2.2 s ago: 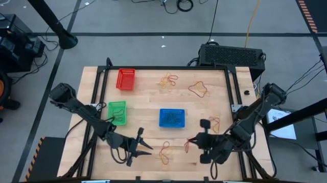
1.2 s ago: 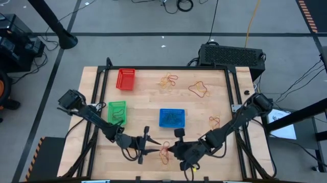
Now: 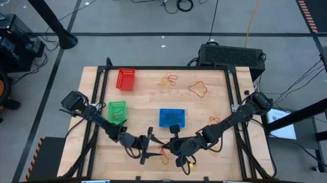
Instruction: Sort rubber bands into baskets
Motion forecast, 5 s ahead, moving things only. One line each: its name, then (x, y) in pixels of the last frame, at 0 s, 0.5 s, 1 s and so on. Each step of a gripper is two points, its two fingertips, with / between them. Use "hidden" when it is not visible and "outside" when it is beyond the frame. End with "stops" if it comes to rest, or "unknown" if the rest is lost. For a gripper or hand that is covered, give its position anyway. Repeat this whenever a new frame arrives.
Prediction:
red rubber band: (162, 150) (162, 150) (153, 136) (130, 96) hidden hidden hidden hidden hidden hidden hidden
robot's left gripper: (165, 144)/(162, 155) (164, 148)/(164, 149) (153, 132)/(153, 133) (128, 95)/(128, 95) (118, 106)/(118, 106) (118, 109)/(120, 111) (118, 109)/(120, 111) (134, 102)/(136, 104) (139, 110)/(140, 114) stops
robot's right gripper: (163, 147)/(163, 147) (162, 146)/(162, 145) (164, 137)/(165, 130) (166, 136)/(166, 129) (166, 135)/(166, 128) (166, 135)/(166, 128) (166, 135)/(166, 128) (166, 121)/(168, 114) (193, 92)/(197, 89) (202, 90)/(206, 88) (204, 91)/(207, 90)

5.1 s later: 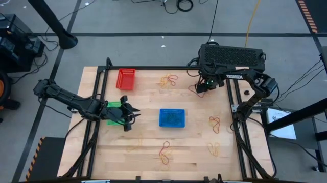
red rubber band: (198, 89) (197, 86) (192, 86) (180, 103) (170, 128) (167, 131) (164, 130) (163, 127) (163, 125) (163, 126) (160, 125)
robot's left gripper: (140, 111)/(141, 114) (140, 111)/(141, 114) (142, 110)/(142, 114) (154, 116)/(154, 120) (160, 124)/(159, 131) (161, 124)/(160, 136) (162, 122)/(161, 133) (162, 121)/(161, 133) (163, 118)/(162, 129) (162, 122)/(162, 126) (162, 124)/(162, 124)
robot's right gripper: (205, 91)/(207, 91) (203, 82)/(203, 82) (199, 75)/(199, 75) (185, 96)/(185, 96) (171, 123)/(171, 123) (165, 123)/(165, 123) (164, 123)/(164, 123) (163, 119)/(163, 119) (162, 117)/(162, 117) stops

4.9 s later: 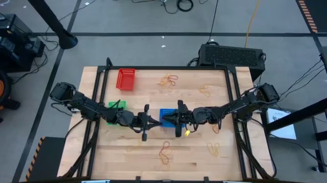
red rubber band: (163, 127) (147, 121) (130, 115) (120, 112) (119, 113) (119, 112) hidden hidden hidden hidden hidden
robot's left gripper: (162, 124)/(162, 124) (156, 120)/(156, 120) (130, 123)/(130, 123) (116, 110)/(116, 110) (114, 108)/(114, 108) (113, 108)/(114, 110) (120, 107)/(122, 110) (137, 115)/(138, 118) (140, 117)/(140, 121) stops
robot's right gripper: (162, 117)/(162, 116) (163, 120)/(164, 115) (167, 130)/(167, 125) (167, 130)/(167, 125) (167, 130)/(167, 124) (167, 130)/(167, 124) (168, 131)/(167, 126) (184, 126)/(186, 122) (216, 123)/(221, 122) (216, 125)/(221, 123) (216, 123)/(217, 123)

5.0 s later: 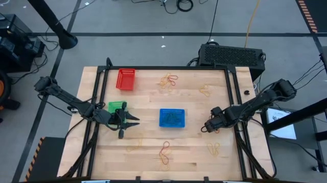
red rubber band: (215, 125) (195, 127) (176, 129) (164, 131) (163, 132) (162, 132) (162, 133) (161, 133) hidden hidden hidden
robot's left gripper: (140, 120)/(140, 124) (140, 119)/(140, 123) (144, 121)/(144, 125) (152, 132)/(151, 136) (160, 126)/(160, 136) (164, 129)/(164, 139) (165, 133)/(165, 135) (160, 130)/(160, 130) (123, 114)/(123, 115) (118, 113)/(118, 113) (117, 111)/(119, 114)
robot's right gripper: (216, 123)/(217, 123) (212, 112)/(212, 112) (185, 117)/(185, 117) (167, 130)/(167, 130) (165, 132)/(165, 132) (165, 132)/(165, 132) (164, 132)/(164, 132) (164, 131)/(165, 129) (166, 132)/(167, 128) stops

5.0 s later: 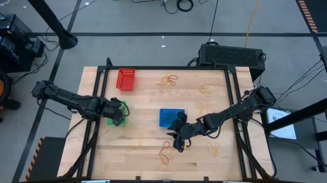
red rubber band: (173, 80) (173, 80) (173, 80) (173, 80) (173, 80) (170, 83) (163, 100) (157, 125) (157, 136) stops
robot's left gripper: (117, 111)/(119, 114) (124, 106)/(126, 109) (140, 103)/(141, 107) (144, 100)/(145, 104) (144, 98)/(145, 102) (146, 100)/(146, 103) (148, 104)/(148, 107) (152, 115)/(150, 121) (159, 123)/(156, 133) (161, 125)/(158, 134) (159, 131)/(159, 132)
robot's right gripper: (167, 133)/(168, 129) (166, 127)/(167, 123) (170, 85)/(172, 83) (170, 82)/(172, 80) (175, 84)/(176, 83) (174, 83)/(174, 83) (162, 93)/(162, 93) (158, 118)/(158, 118) (158, 128)/(158, 128) stops

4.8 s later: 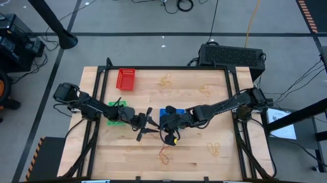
red rubber band: (158, 137) (158, 136) (139, 125) (124, 117) (119, 115) hidden hidden hidden (120, 113) stops
robot's left gripper: (161, 128)/(159, 132) (160, 131)/(160, 131) (146, 119)/(146, 119) (118, 110)/(118, 110) (113, 105)/(113, 105) (118, 107)/(118, 108) (116, 109)/(117, 111) (134, 120)/(134, 122) (153, 145)/(152, 147) (162, 151)/(160, 153) (161, 154)/(159, 155)
robot's right gripper: (159, 128)/(159, 128) (159, 127)/(159, 127) (159, 123)/(159, 120) (159, 129)/(159, 125) (160, 131)/(160, 128) (160, 131)/(160, 127) (160, 131)/(160, 127) (161, 135)/(161, 131) (169, 148)/(169, 145) (173, 151)/(173, 148) (174, 150)/(174, 147)

